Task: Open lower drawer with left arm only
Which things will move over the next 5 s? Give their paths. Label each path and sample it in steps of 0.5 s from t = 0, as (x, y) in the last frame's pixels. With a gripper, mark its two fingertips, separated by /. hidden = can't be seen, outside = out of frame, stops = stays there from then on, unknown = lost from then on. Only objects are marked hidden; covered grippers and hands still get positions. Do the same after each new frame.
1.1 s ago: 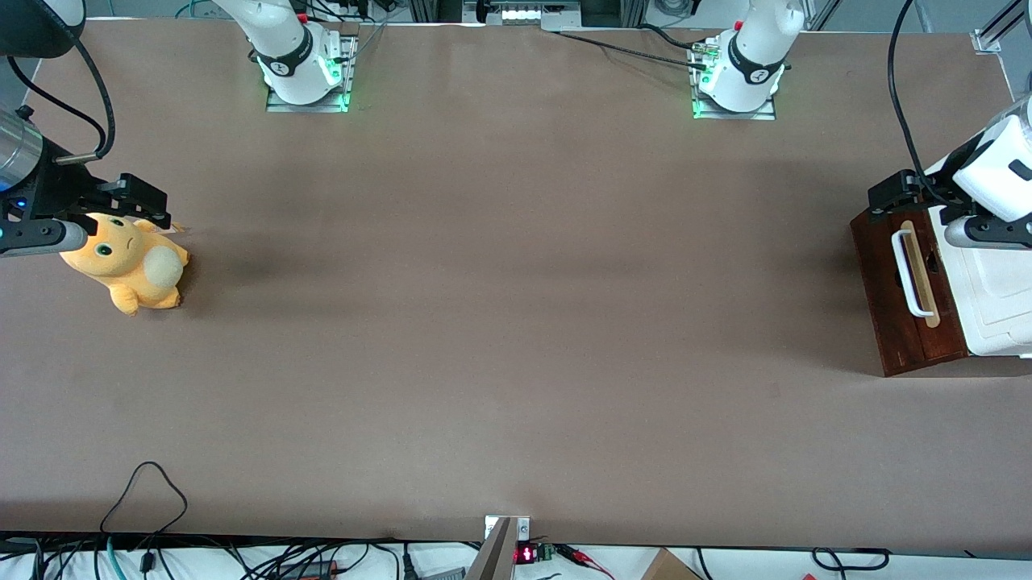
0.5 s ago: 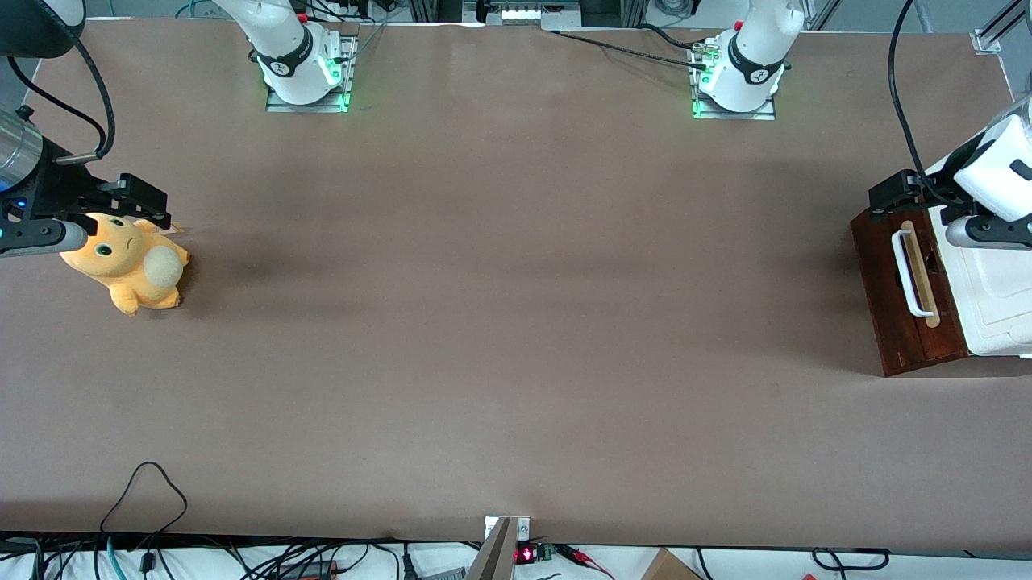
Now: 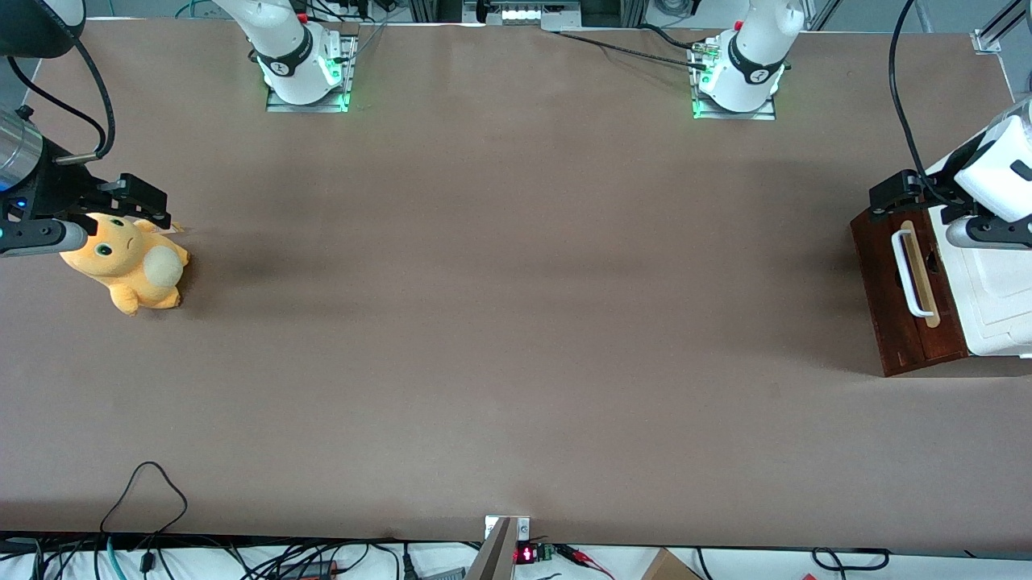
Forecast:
gripper: (872, 216)/(941, 218) (873, 215)/(942, 217) (876, 224)/(955, 216) (857, 242)/(915, 221) (856, 249)/(896, 233) (858, 256)/(890, 241) (895, 268)/(924, 254) (899, 272)/(923, 261) (908, 275)/(928, 266) stops

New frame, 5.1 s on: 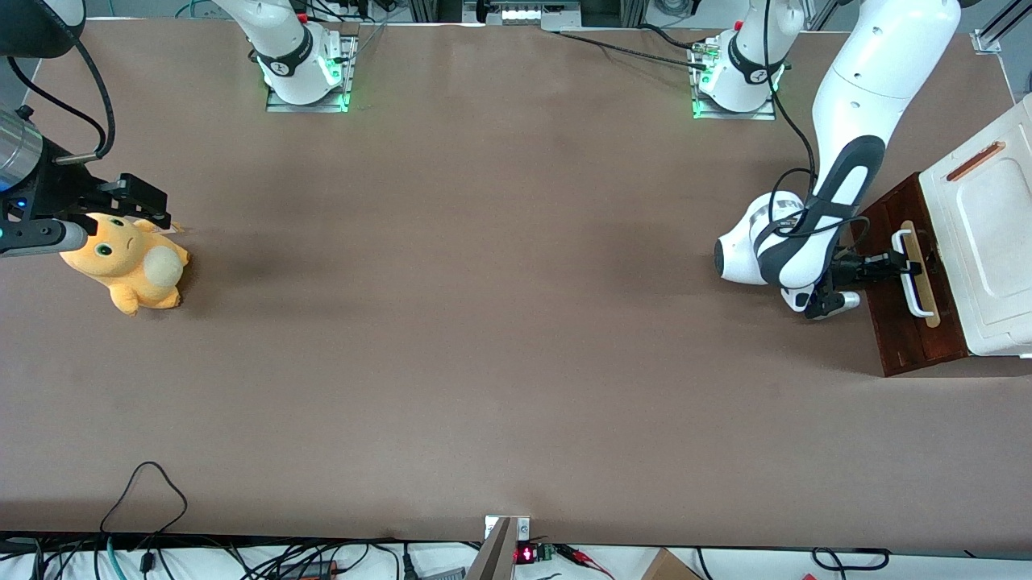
wooden drawer with white handle: (964, 274) (964, 274) (964, 274) (964, 274) (964, 274) (948, 274) (912, 276) (895, 277) stops
gripper: (915, 273)/(926, 269) (917, 273)/(925, 270) (917, 273)/(924, 270) (918, 273)/(927, 270) (920, 273)/(927, 270) (914, 274)/(921, 271) (853, 281)/(858, 278) (833, 285)/(841, 282) (802, 283)/(835, 269) (770, 283)/(823, 265) (847, 240)/(912, 239)

